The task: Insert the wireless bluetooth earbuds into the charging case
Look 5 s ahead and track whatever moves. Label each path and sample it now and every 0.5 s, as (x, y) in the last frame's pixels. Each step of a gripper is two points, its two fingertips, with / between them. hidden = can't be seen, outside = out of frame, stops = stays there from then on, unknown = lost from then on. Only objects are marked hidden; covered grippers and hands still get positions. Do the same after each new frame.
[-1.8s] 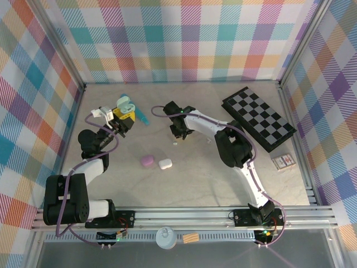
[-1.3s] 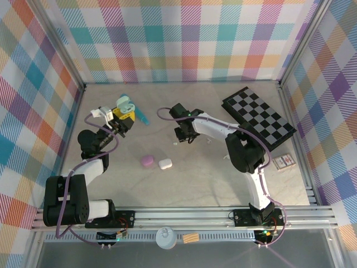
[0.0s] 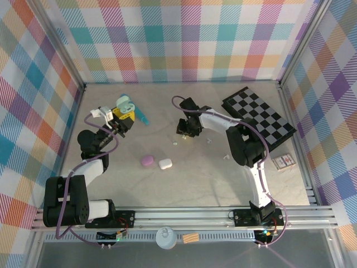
mint green charging case: (126, 105) (124, 104) (123, 103) (123, 103) (122, 103) (122, 103) (122, 103) (123, 103) (132, 106) (146, 110) (162, 112)
mint green earbud: (184, 137) (184, 137) (184, 137) (184, 137) (184, 137) (184, 137) (184, 137) (186, 130) (189, 124) (192, 120) (192, 119)
robot's left gripper: (127, 107)/(132, 111) (125, 107)/(131, 111) (124, 105)/(130, 109) (124, 105)/(130, 109) (124, 105)/(130, 109) (124, 105)/(129, 109) (124, 105)/(130, 109) (125, 105)/(130, 110) (134, 108)/(138, 112) (148, 112)/(152, 118) (166, 115)/(169, 122)
robot's right gripper: (180, 133)/(186, 134) (187, 132)/(193, 131) (181, 132)/(186, 131) (181, 134)/(186, 134) (181, 134)/(185, 134) (181, 135)/(184, 135) (180, 135)/(183, 135) (183, 126)/(186, 127) (188, 120)/(189, 121) (192, 116)/(193, 118) (193, 113)/(193, 115)

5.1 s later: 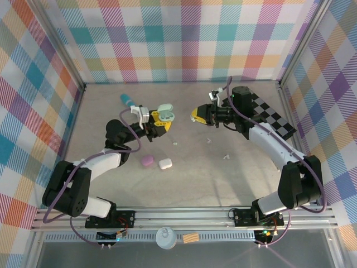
mint green charging case: (166, 113) (172, 114) (173, 115) (173, 115) (173, 114) (173, 114) (173, 114) (173, 114) (173, 114) (161, 108) (152, 107)
mint green earbud: (192, 119) (182, 118) (177, 117) (176, 117) (177, 117) (177, 117) (176, 116) (176, 116) (176, 117) (165, 111) (156, 110)
robot's left gripper: (168, 115)/(171, 122) (175, 117)/(177, 124) (176, 118)/(178, 125) (176, 117)/(178, 124) (176, 117)/(178, 124) (176, 117)/(177, 124) (176, 117)/(177, 124) (175, 117)/(177, 124) (175, 116)/(177, 123) (163, 110)/(166, 117) (154, 109)/(157, 115)
robot's right gripper: (192, 115)/(192, 116) (180, 112)/(181, 113) (177, 114)/(178, 114) (176, 113)/(178, 114) (176, 113)/(179, 113) (178, 111)/(182, 112) (181, 115)/(186, 115) (179, 116)/(184, 116) (180, 115)/(186, 114) (195, 117)/(201, 120) (177, 139)/(183, 143)

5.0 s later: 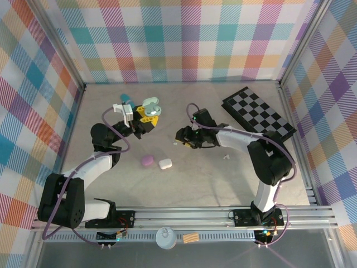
mint green earbud: (175, 143) hidden (172, 142) (171, 140) (170, 140) (170, 140) (170, 140) (168, 139) (168, 139) (167, 139) (174, 136)
robot's right gripper: (177, 139)/(183, 143) (171, 143)/(177, 147) (170, 139)/(176, 143) (169, 135)/(175, 139) (169, 136)/(175, 140) (168, 136)/(173, 139) (168, 136)/(172, 139) (167, 136)/(171, 138) (167, 136)/(170, 138) (167, 136)/(169, 138) (173, 133)/(175, 134)

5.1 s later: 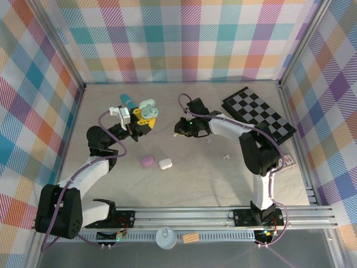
mint green charging case: (148, 109) (153, 111) (157, 110) (160, 112) stops
mint green earbud: (152, 112) (157, 113) (161, 112) (163, 114) hidden hidden hidden hidden (163, 116) hidden hidden
mint green earbud: (175, 135) (186, 127) (181, 119) hidden hidden hidden hidden (157, 117) (156, 117) hidden hidden
robot's left gripper: (151, 111)/(154, 117) (155, 113)/(158, 119) (158, 112)/(162, 118) (162, 114)/(166, 120) (162, 115)/(166, 121) (162, 115)/(166, 121) (161, 115)/(165, 121) (161, 115)/(165, 121) (161, 115)/(165, 121) (161, 114)/(165, 121) (162, 111)/(166, 117)
robot's right gripper: (176, 132)/(178, 133) (186, 124)/(188, 124) (181, 116)/(184, 116) (162, 112)/(165, 111) (160, 114)/(163, 113) (158, 116)/(161, 115) (156, 115)/(160, 114) (162, 113)/(170, 111) (158, 97)/(168, 94) (164, 108)/(174, 106) (165, 109)/(170, 113)

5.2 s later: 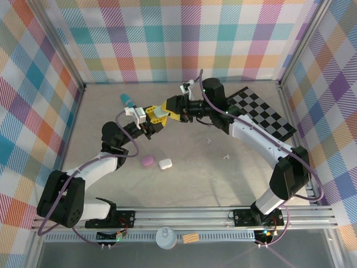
mint green charging case: (161, 112) (160, 112) (172, 114) (182, 121) (183, 123) stops
white charging case: (165, 164) (165, 164) (165, 164) (165, 164) (165, 164) (165, 164) (165, 164) (165, 164) (165, 163) (165, 162) (170, 148)
robot's left gripper: (162, 110)/(166, 116) (162, 109)/(166, 115) (154, 112)/(167, 128) (153, 134)/(167, 149) (148, 136)/(164, 148) (135, 140)/(154, 143) (130, 149)/(150, 147) (125, 153)/(142, 146) (125, 154)/(143, 147) (126, 153)/(143, 146) (140, 144)/(156, 140)
robot's right gripper: (162, 108)/(166, 113) (161, 109)/(162, 112) (174, 108)/(177, 110) (180, 120)/(184, 122) (179, 119)/(186, 122) (189, 117)/(199, 118) (178, 137)/(187, 133) (168, 167)/(170, 153) (167, 171)/(167, 159) (167, 166)/(167, 159) (174, 155)/(175, 147)

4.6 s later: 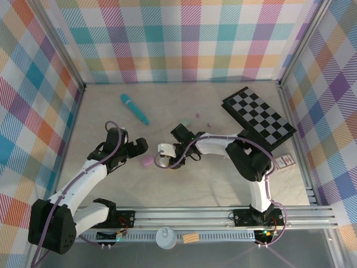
white charging case: (165, 161) (172, 144) (174, 138) (175, 135) (176, 134) (178, 134) stops
robot's left gripper: (126, 152)/(143, 145) (148, 142)/(161, 138) (169, 135)/(174, 134) (171, 135)/(175, 134) (173, 135)/(174, 134) (175, 132)/(176, 134) (178, 134)/(179, 137) (178, 133)/(179, 136) (179, 134)/(179, 137) (178, 135)/(179, 139) (176, 136)/(177, 139)
robot's right gripper: (168, 166)/(168, 159) (175, 149)/(176, 141) (175, 141)/(176, 132) (176, 139)/(177, 130) (176, 140)/(179, 128) (187, 138)/(188, 124) (186, 133)/(188, 123) (183, 134)/(185, 124) (184, 124)/(187, 114) (189, 124)/(196, 110) (213, 121)/(225, 123)

